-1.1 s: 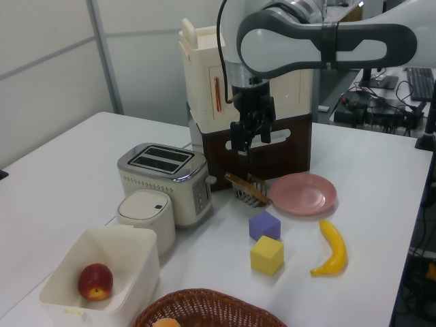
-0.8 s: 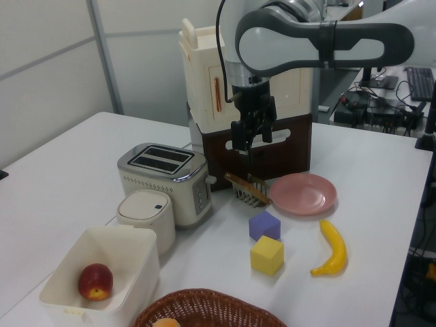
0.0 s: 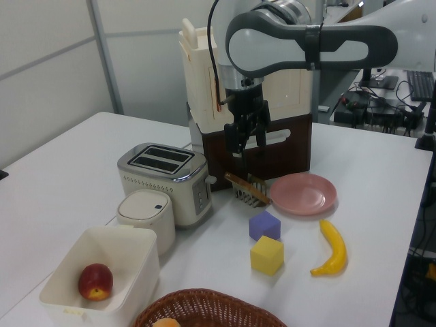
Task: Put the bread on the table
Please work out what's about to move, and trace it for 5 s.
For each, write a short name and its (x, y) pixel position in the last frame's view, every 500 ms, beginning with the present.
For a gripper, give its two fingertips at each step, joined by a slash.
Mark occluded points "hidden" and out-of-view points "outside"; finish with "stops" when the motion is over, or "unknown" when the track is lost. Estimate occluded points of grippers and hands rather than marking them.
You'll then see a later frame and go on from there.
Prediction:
gripper: (262, 146)/(243, 164) (262, 146)/(243, 164) (263, 150)/(244, 169) (263, 156)/(244, 174) (252, 173)/(231, 192) (226, 241)/(203, 270) (228, 307)/outside (227, 320)/outside outside outside outside

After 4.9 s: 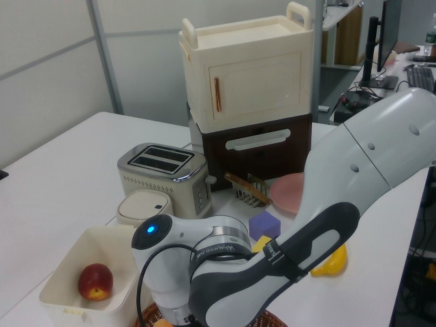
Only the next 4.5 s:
striped bread roll: hidden hidden (215, 270) (207, 238) (209, 233) (208, 235) (200, 250) (206, 249) stops
gripper: outside (203, 315)/(200, 320) (209, 253)/(206, 257) (202, 220)/(198, 223) (207, 215)/(203, 218) (211, 210)/(203, 217) (219, 201)/(194, 222) (229, 190)/(204, 212) (255, 140)/(230, 155) (272, 121)/(246, 129)

